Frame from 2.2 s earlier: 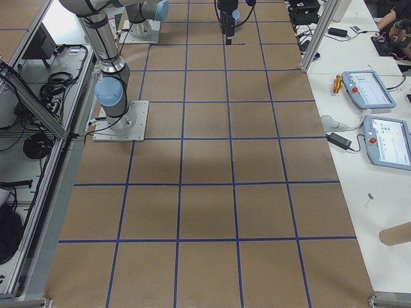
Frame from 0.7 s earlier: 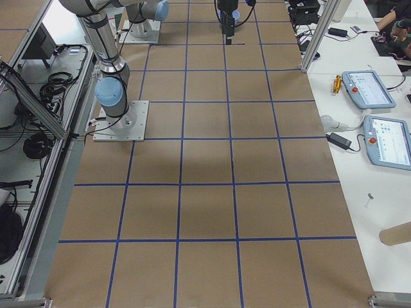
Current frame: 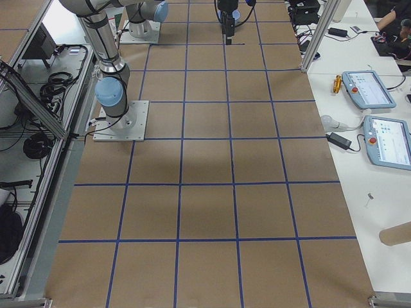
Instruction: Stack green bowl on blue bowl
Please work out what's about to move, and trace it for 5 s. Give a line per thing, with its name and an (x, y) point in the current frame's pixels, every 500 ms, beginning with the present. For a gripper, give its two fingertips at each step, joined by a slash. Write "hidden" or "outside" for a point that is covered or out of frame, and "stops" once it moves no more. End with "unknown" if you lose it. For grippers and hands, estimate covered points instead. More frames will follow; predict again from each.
green bowl: hidden hidden hidden hidden hidden (233, 3) (229, 5) (226, 9) (225, 13) (229, 15) (230, 15)
robot's left gripper: outside outside outside outside (221, 6)/(220, 6) (218, 7)/(217, 7) (214, 8)/(214, 8) (214, 10)/(213, 10) (217, 10)/(209, 10) (219, 8)/(208, 9) outside

